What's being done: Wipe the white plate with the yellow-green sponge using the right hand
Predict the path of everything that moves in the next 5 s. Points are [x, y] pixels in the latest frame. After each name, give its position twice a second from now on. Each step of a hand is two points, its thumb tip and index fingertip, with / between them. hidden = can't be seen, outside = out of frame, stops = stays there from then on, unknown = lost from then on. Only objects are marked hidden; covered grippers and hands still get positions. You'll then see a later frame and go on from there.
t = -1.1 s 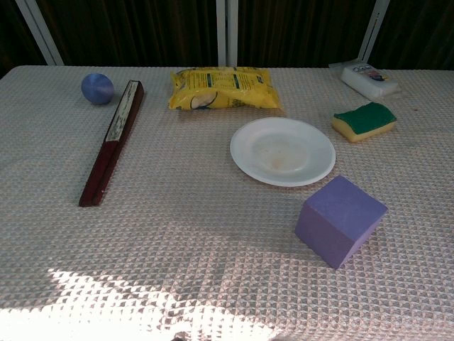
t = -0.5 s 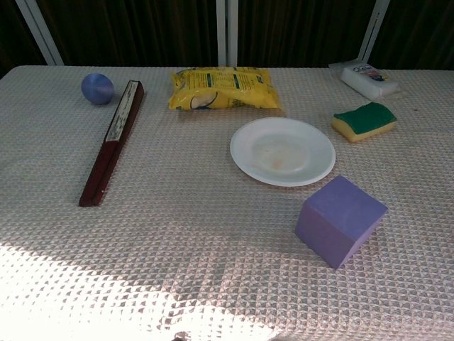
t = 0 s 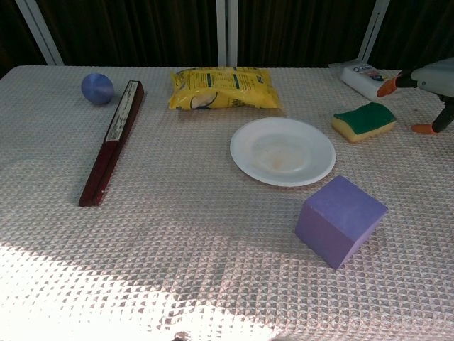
yellow-green sponge: [364, 121] [364, 121] [365, 121] [332, 124] [288, 151] [279, 143] [278, 142] [290, 143] [299, 138] [290, 139] [303, 143]
white plate: [282, 151] [282, 151] [282, 151] [282, 151] [282, 153] [281, 152] [281, 152] [292, 146] [300, 141] [287, 148] [286, 148]
five-fingered robot hand: [413, 128]/[378, 94] [377, 131]/[348, 108] [375, 128]/[353, 113] [342, 131]/[316, 119] [295, 156]/[272, 146] [287, 147]/[264, 138] [286, 146]/[262, 138] [298, 143]/[274, 138] [307, 139]/[283, 134] [297, 142]/[274, 136] [309, 146]/[285, 142]

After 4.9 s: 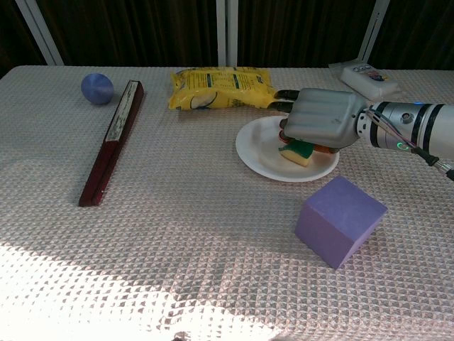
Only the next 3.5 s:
yellow-green sponge: [305, 143] [295, 143] [272, 148] [264, 151] [268, 137] [255, 150] [315, 121] [347, 123]
white plate: [287, 148] [279, 150] [260, 157] [256, 157] [257, 156] [258, 156] [269, 149] [274, 147]
five-fingered robot hand: [311, 146]/[287, 142] [301, 146]/[278, 142] [278, 151]/[254, 147] [271, 153]/[248, 148] [277, 141]/[252, 136] [261, 153]/[237, 149] [320, 127]/[297, 117] [356, 131]/[319, 107]

